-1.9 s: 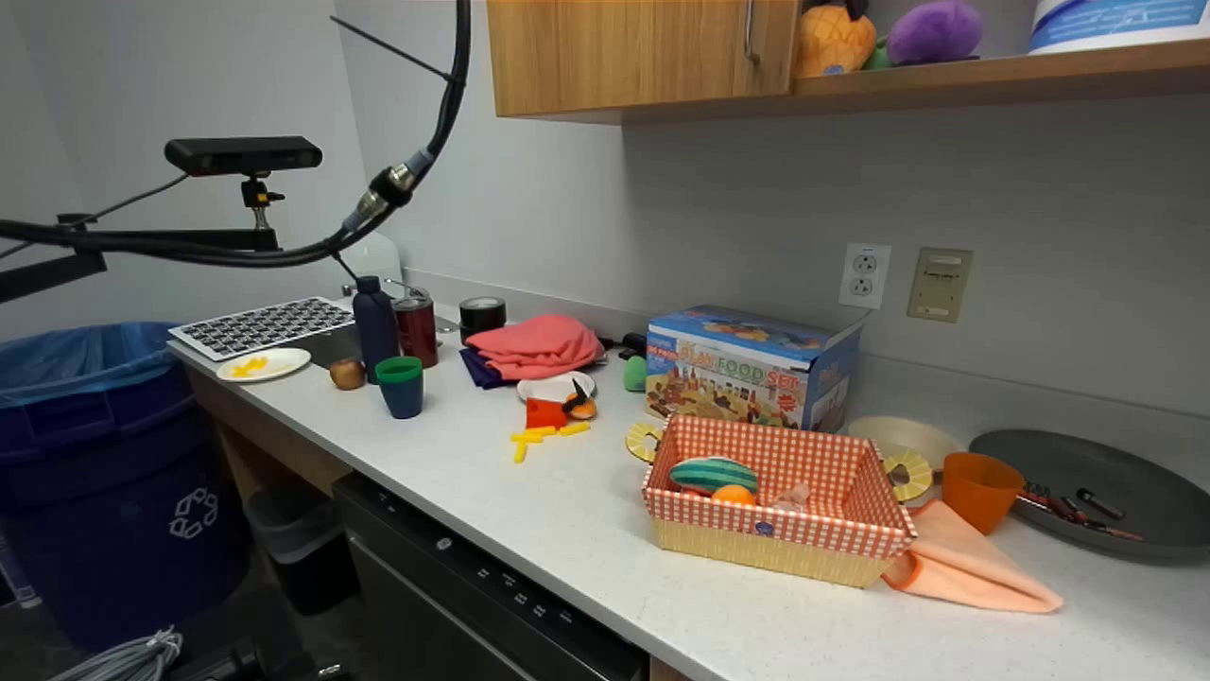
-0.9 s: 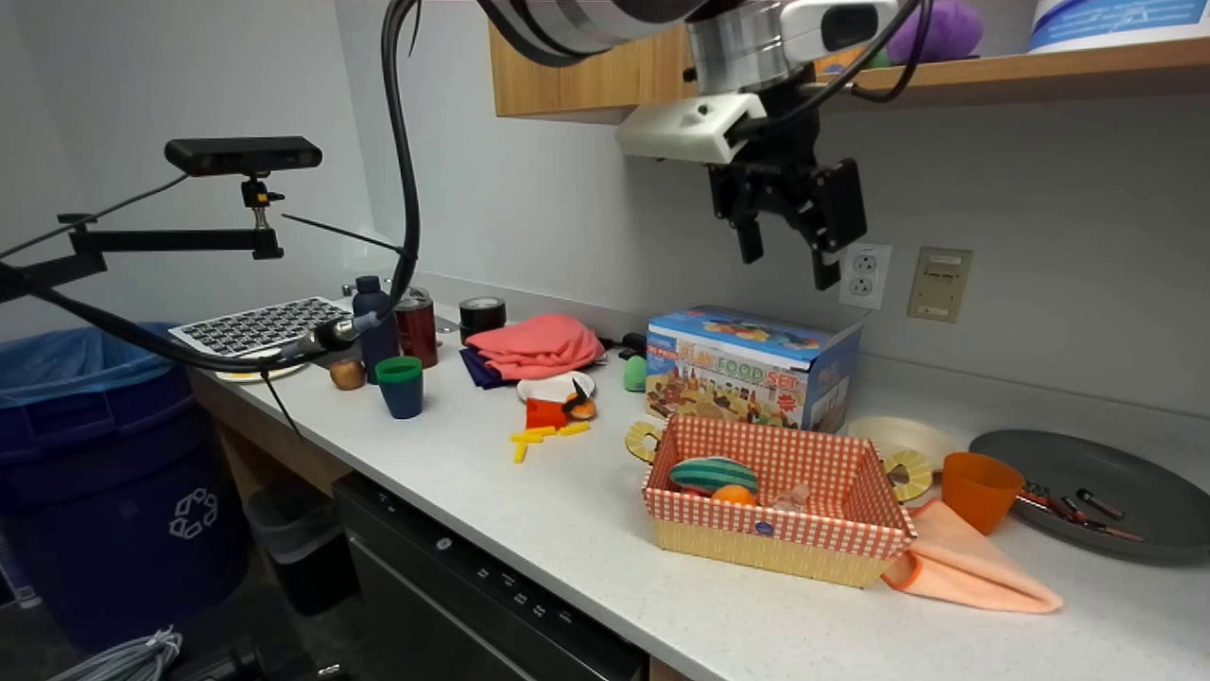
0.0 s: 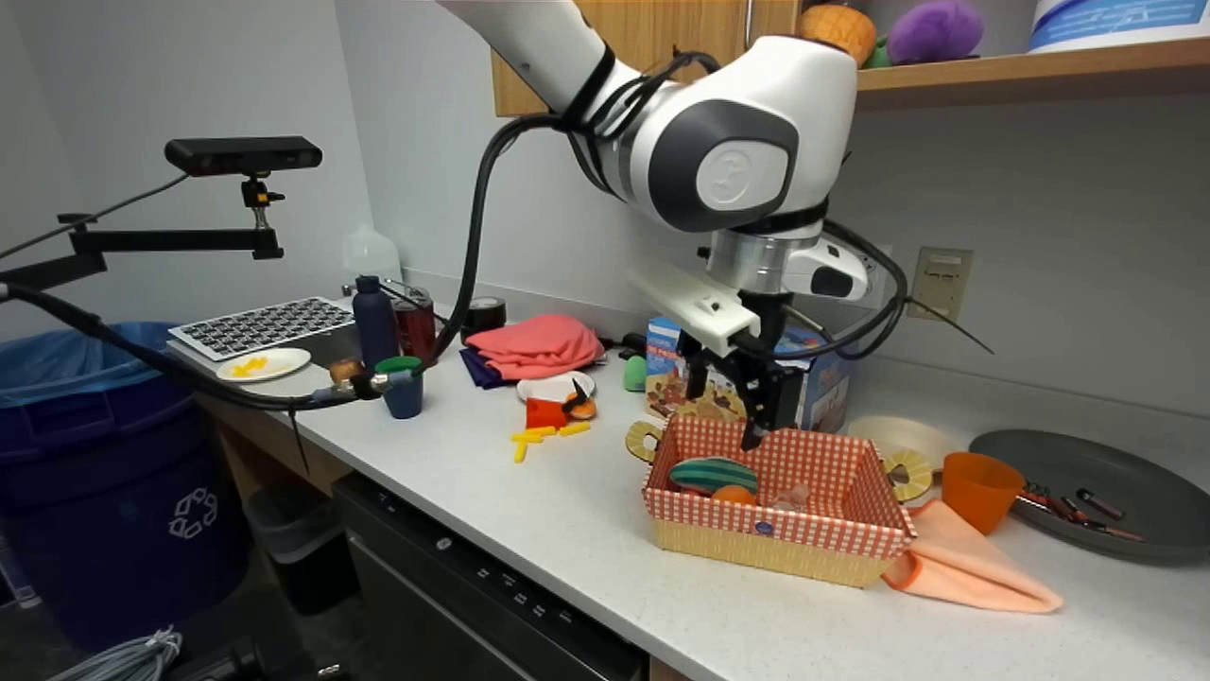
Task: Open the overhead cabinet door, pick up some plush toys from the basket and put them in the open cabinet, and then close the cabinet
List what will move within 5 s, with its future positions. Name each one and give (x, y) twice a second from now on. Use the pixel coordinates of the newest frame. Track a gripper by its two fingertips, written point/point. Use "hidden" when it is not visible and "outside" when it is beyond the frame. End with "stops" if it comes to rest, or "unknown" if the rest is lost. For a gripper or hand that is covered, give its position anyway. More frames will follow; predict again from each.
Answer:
green striped watermelon plush: (713, 479) (713, 479) (713, 479) (722, 447) (731, 415) (746, 371) (843, 144) (894, 23) hidden (1004, 13) (969, 27)
gripper: (747, 447)/(695, 402) (748, 470)/(698, 426) (749, 491)/(700, 447) (726, 495)/(698, 469) (718, 482)/(714, 478) (754, 379)/(750, 377) (865, 156)/(857, 157) outside outside outside outside/(962, 4)

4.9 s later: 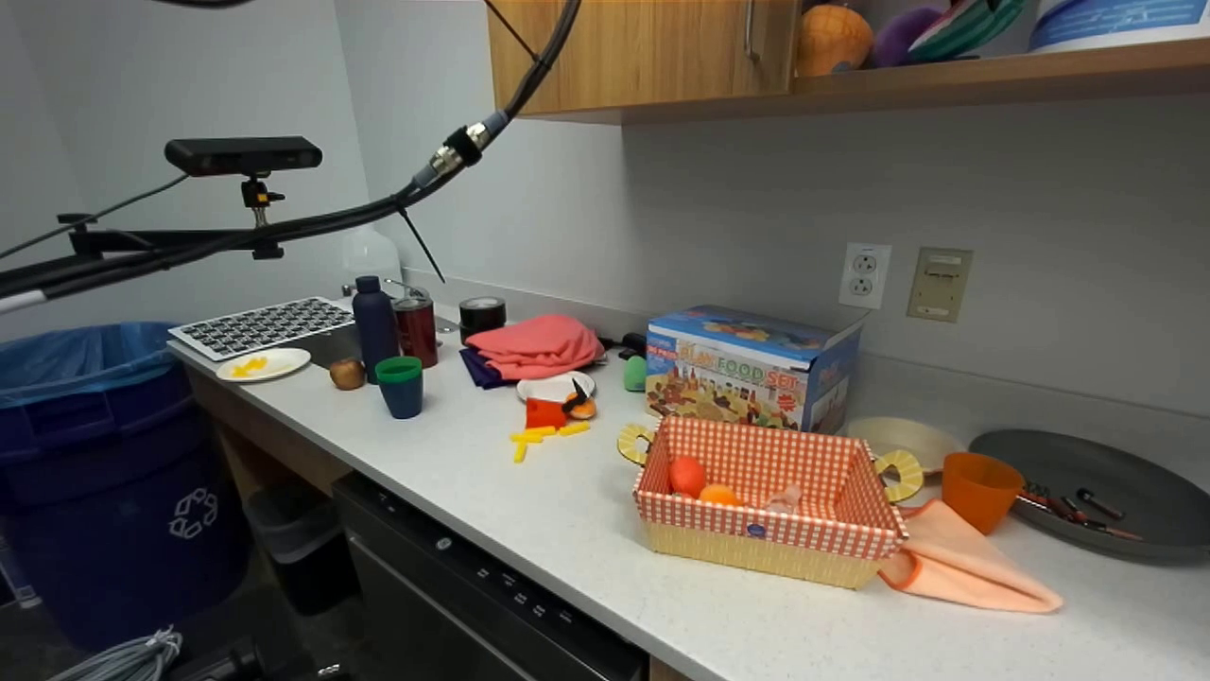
gripper: (998, 2)/(968, 7) outside outside outside outside outside outside outside stops

